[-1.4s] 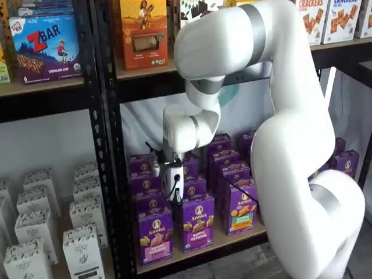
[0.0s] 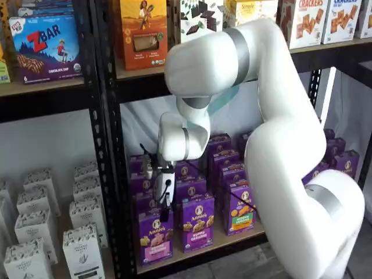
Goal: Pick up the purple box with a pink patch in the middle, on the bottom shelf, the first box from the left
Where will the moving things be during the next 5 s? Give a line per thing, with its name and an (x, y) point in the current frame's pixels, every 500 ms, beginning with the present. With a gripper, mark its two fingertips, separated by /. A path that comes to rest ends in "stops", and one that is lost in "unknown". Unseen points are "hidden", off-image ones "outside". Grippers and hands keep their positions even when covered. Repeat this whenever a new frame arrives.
white gripper with black fingers: (164, 221)/(160, 208) (164, 226)/(160, 212) (163, 230)/(160, 216) (163, 235)/(159, 220) (163, 235)/(159, 222) (162, 236)/(160, 224) (162, 237)/(160, 227) (163, 236)/(160, 227) (163, 235)/(160, 226) (163, 234)/(160, 225) (165, 232)/(163, 224)

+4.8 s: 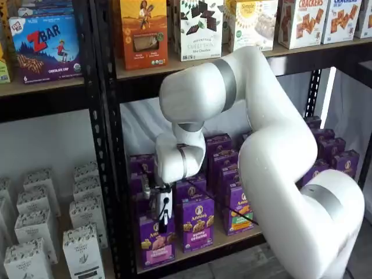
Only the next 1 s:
purple box with pink patch: (158, 241) (164, 238) (170, 236)
white gripper with black fingers: (163, 233)/(160, 225) (169, 230)/(166, 222) (175, 227)/(173, 218)

